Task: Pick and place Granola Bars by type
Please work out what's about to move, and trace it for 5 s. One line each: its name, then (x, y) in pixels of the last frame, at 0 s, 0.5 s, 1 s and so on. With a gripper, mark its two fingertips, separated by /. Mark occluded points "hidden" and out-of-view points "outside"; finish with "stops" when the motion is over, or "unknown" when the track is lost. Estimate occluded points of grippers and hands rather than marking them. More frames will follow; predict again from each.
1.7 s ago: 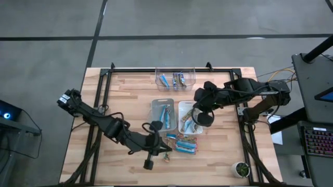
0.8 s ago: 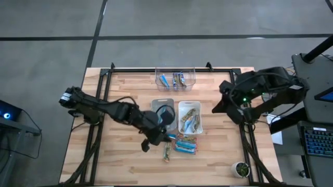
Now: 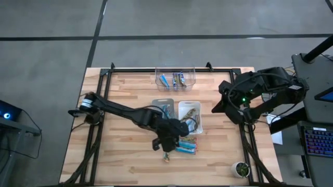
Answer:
robot's left gripper: (179, 146)/(179, 146) (175, 152)/(175, 152) (167, 151)/(167, 151) (169, 151)/(169, 151) (172, 145)/(172, 145) (173, 144)/(171, 145) (172, 146)/(167, 147) (170, 151)/(165, 151) (170, 154)/(164, 154) stops

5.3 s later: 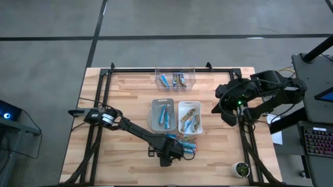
robot's left gripper: (168, 154)/(165, 154) (168, 154)/(166, 154) (171, 154)/(170, 154) (181, 147)/(179, 148) (189, 128)/(188, 129) (192, 120)/(191, 120) (189, 122)/(187, 122) (193, 120)/(192, 120) stops
robot's right gripper: (212, 112)/(212, 112) (212, 112)/(212, 112) (212, 112)/(212, 112) (212, 112)/(212, 112) (221, 111)/(221, 111) (228, 108)/(228, 108) (225, 107)/(225, 107) stops

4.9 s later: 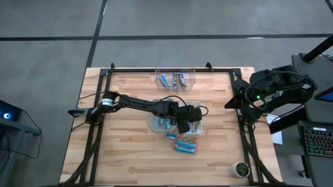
robot's left gripper: (194, 119)/(193, 120) (195, 119)/(191, 120) (195, 114)/(191, 115) (194, 118)/(194, 118) (188, 122)/(188, 122) (173, 139)/(173, 139) stops
robot's right gripper: (225, 107)/(225, 107) (225, 107)/(225, 107) (225, 107)/(225, 107) (225, 107)/(225, 107) (221, 109)/(221, 109) (211, 128)/(211, 128) (200, 149)/(200, 149) (193, 159)/(193, 157) (191, 162)/(192, 155) (190, 163)/(191, 153) (188, 161)/(188, 152)

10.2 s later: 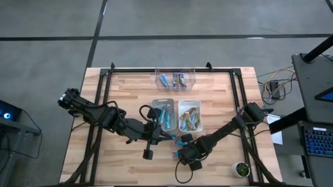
blue granola bar with red ends: (184, 154) (183, 152) (179, 137) (174, 119) (170, 107) (165, 107) (164, 110) (162, 113) (161, 115) stops
robot's left gripper: (172, 137)/(172, 137) (172, 137)/(172, 137) (172, 135)/(172, 135) (159, 120)/(159, 120) (142, 101)/(142, 101) (134, 96)/(134, 96) stops
robot's right gripper: (186, 155)/(185, 153) (185, 154)/(185, 153) (181, 143)/(181, 141) (175, 124)/(175, 123) (170, 112)/(171, 111) (161, 110)/(162, 110) (160, 112)/(160, 112) (158, 112)/(162, 112) (157, 114)/(164, 114) (158, 130)/(162, 127) (169, 153)/(170, 149)

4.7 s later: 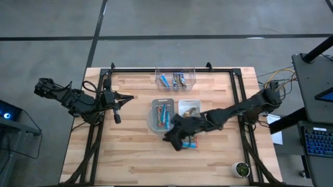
robot's right gripper: (162, 139)/(164, 135) (174, 160)/(174, 156) (184, 161)/(185, 157) (190, 157)/(192, 155) (190, 156)/(190, 156) (194, 149)/(194, 149) (200, 141)/(200, 141) (198, 139)/(198, 139) (194, 138)/(194, 138) (193, 137)/(193, 137) (190, 136)/(190, 136)

